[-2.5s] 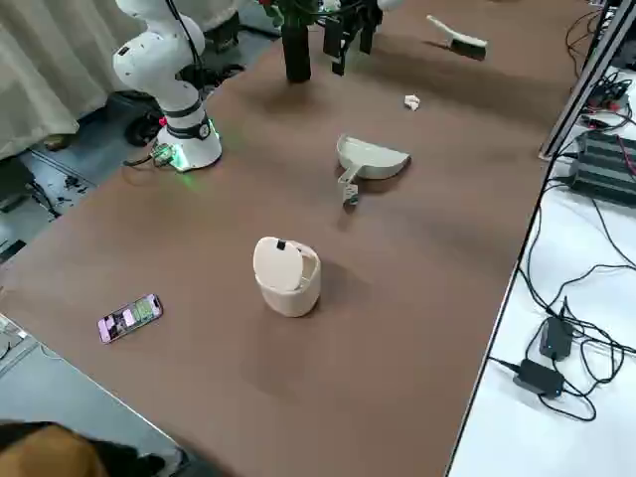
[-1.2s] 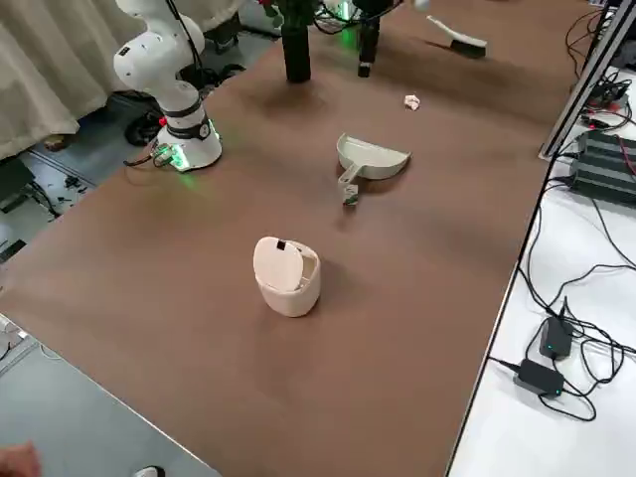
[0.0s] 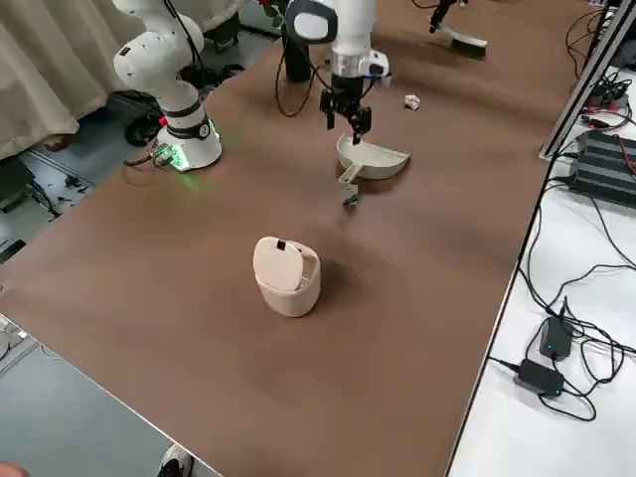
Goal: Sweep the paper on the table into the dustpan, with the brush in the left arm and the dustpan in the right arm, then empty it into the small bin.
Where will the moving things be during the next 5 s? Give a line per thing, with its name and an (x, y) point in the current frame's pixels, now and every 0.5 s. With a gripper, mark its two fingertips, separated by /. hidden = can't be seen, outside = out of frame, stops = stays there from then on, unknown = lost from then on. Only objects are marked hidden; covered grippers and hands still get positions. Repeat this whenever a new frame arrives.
pale green dustpan: (372, 160) (372, 160) (372, 160) (372, 160) (373, 160) (378, 159) (385, 152) (393, 141) (400, 133) (405, 130) (405, 129)
hand brush with dark bristles: (462, 40) (462, 40) (464, 39) (465, 38) (467, 37) (456, 47) (443, 60) (427, 74) (415, 86) (416, 87) (411, 93)
robot's left gripper: (432, 31)/(437, 24) (435, 27)/(440, 21) (435, 25)/(439, 20) (434, 26)/(438, 21) (438, 22)/(441, 20) (430, 28)/(433, 25) (405, 45)/(408, 42) (380, 59)/(383, 56) (378, 75)/(381, 71) (380, 78)/(382, 75) (375, 82)/(378, 79)
robot's right gripper: (355, 144)/(331, 130) (361, 164)/(335, 152) (364, 171)/(339, 158) (365, 178)/(340, 166) (359, 179)/(345, 172) (355, 178)/(347, 174) (373, 147)/(364, 143) (376, 136)/(367, 132) (383, 139)/(374, 135) stops

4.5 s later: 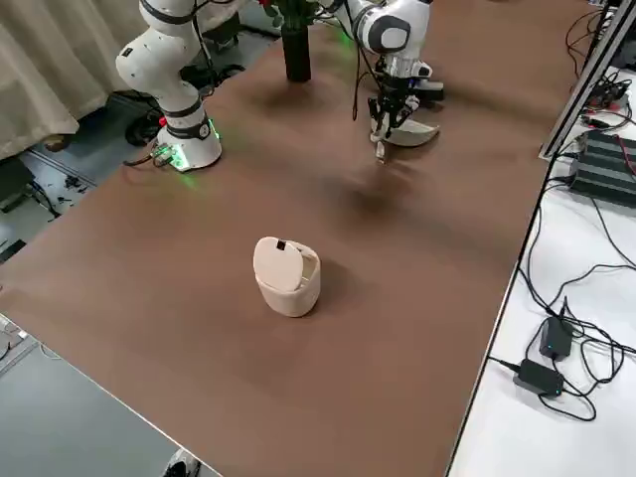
pale green dustpan: (405, 130) (405, 129) (405, 129) (405, 128) (406, 129) (409, 127) (415, 122) (420, 117) (428, 120) (435, 122) (443, 127)
hand brush with dark bristles: (416, 87) (411, 93) (408, 98) (406, 103) (423, 96) (442, 79) (462, 47) (483, 16) (479, 19) (474, 22) (471, 25)
crumpled white paper: (411, 102) (408, 107) hidden hidden hidden hidden hidden hidden hidden hidden (448, 128)
robot's left gripper: (380, 78)/(382, 75) (375, 82)/(378, 79) (367, 91)/(370, 87) (367, 96)/(370, 92) (382, 88)/(385, 84) (409, 73)/(411, 69) (446, 16)/(448, 13) outside outside (443, 3)/(445, 0) (442, 10)/(444, 7)
robot's right gripper: (387, 137)/(378, 133) (386, 138)/(378, 135) (387, 137)/(378, 133) (387, 137)/(378, 133) (387, 137)/(378, 134) (390, 139)/(382, 135) (397, 142)/(388, 139) (400, 134)/(391, 130) (405, 117)/(395, 113) (400, 120)/(394, 113) (381, 123)/(381, 115)

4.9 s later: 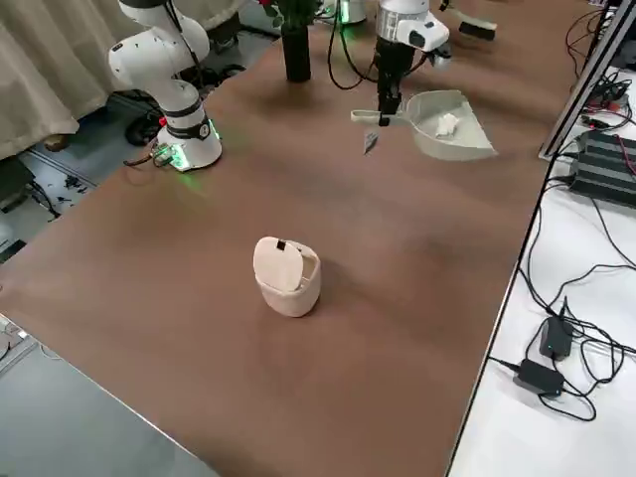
pale green dustpan: (441, 124) (450, 137) (459, 150) (460, 154) (457, 152) (428, 164) (382, 186) (348, 200) (335, 203) (331, 205) (327, 207)
crumpled white paper: (447, 125) (452, 138) (456, 151) (450, 156) (437, 156) (402, 170) (351, 193) (314, 207) (302, 212) (297, 220) (292, 227)
robot's left gripper: (442, 8)/(445, 5) (441, 14)/(443, 12) (439, 16)/(441, 14) (438, 18)/(441, 15) (439, 18)/(443, 14) (453, 1)/outside outside outside outside outside outside
robot's right gripper: (383, 124)/(381, 116) (378, 127)/(382, 118) (390, 127)/(399, 118) (406, 113)/(418, 106) (409, 112)/(421, 105) (398, 113)/(411, 106) (365, 133)/(378, 130) (339, 139)/(352, 138) (333, 135)/(346, 134) (325, 138)/(338, 138) (323, 137)/(336, 137)

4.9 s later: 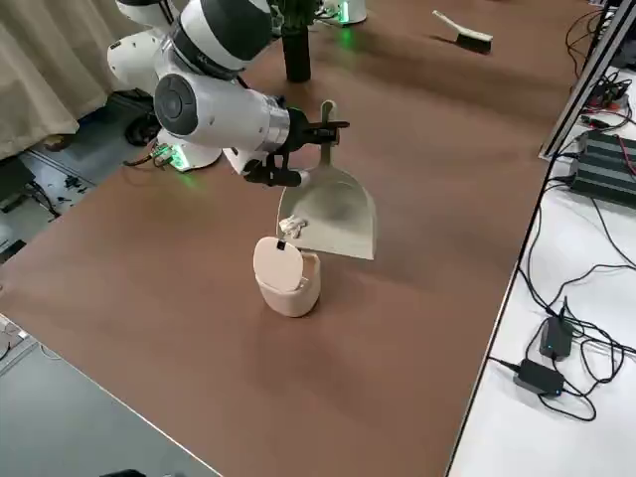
pale green dustpan: (327, 207) (327, 208) (328, 210) (349, 198) (369, 186) (391, 170) (415, 137) (419, 123) (409, 123) (399, 122) (391, 129)
robot's right gripper: (324, 139)/(336, 139) (320, 139)/(333, 140) (323, 139)/(336, 140) (318, 140)/(332, 141) (331, 125)/(345, 122) (344, 116)/(356, 109) (361, 107)/(368, 98) (374, 108)/(374, 99) (371, 129)/(366, 121) (375, 133)/(367, 128) (366, 141)/(357, 137)

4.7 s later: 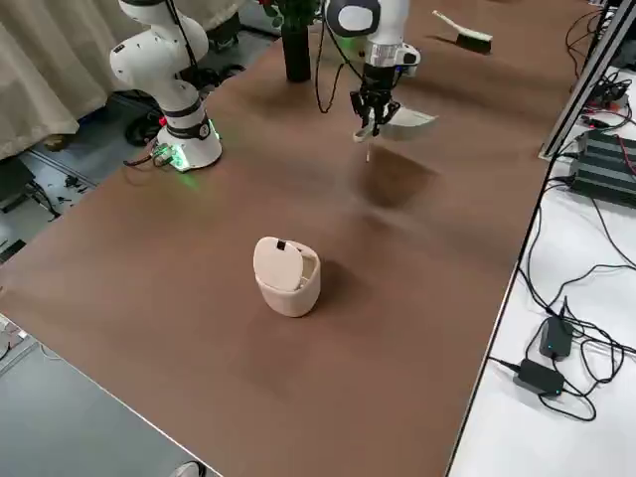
pale green dustpan: (396, 122) (389, 134) (382, 145) (380, 149) stops
robot's right gripper: (374, 135)/(364, 131) (363, 147)/(354, 143) (362, 155)/(352, 152) (361, 160)/(352, 156) (367, 160)/(351, 153) (382, 152)/(356, 141) (399, 113)/(375, 97) (403, 102)/(387, 80) (366, 66)/(374, 45) (327, 72)/(346, 51) (322, 75)/(344, 55)

